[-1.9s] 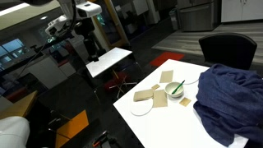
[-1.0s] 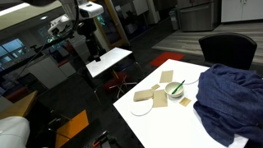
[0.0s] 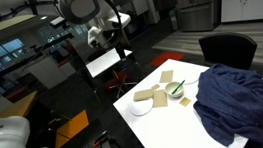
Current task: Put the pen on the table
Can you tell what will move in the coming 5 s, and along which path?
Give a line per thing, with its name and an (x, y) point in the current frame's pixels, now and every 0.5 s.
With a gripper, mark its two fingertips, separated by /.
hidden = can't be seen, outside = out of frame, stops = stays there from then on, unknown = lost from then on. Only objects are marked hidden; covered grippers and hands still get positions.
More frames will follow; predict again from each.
gripper: (126, 62)/(121, 54) (141, 64)/(135, 56) (158, 65)/(150, 57) (170, 69)/(162, 61) (175, 76)/(167, 67) (178, 82)/(171, 74) (178, 85)/(170, 77) (178, 86)/(170, 78) (178, 88)/(171, 81) (178, 89)/(171, 83) (178, 90)/(171, 84)

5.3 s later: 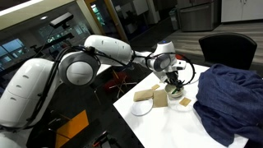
green pen: (178, 87) (178, 87) (179, 88) (179, 80) (178, 71) (177, 64) (174, 60) (173, 63) (169, 73) (163, 87) (159, 96)
gripper: (179, 90)/(172, 85) (180, 91)/(175, 86) (179, 91)/(178, 90) (179, 88)/(178, 87) (178, 76)/(177, 75) (176, 65)/(175, 64) (174, 61)/(173, 60) (173, 64)/(173, 63) (169, 77)/(168, 76) (161, 89)/(161, 88) (158, 99)/(158, 97)

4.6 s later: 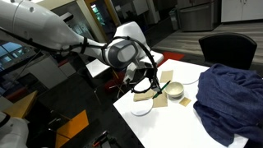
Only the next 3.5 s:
green pen: (162, 90) (159, 97) (158, 109) (163, 117) (165, 120) (168, 123) stops
gripper: (161, 93)/(160, 91) (157, 100)/(157, 99) (157, 112)/(157, 110) (161, 119)/(161, 118) (164, 125)/(164, 119) (165, 123)/(163, 111) (163, 114)/(161, 103) (155, 106)/(152, 95)

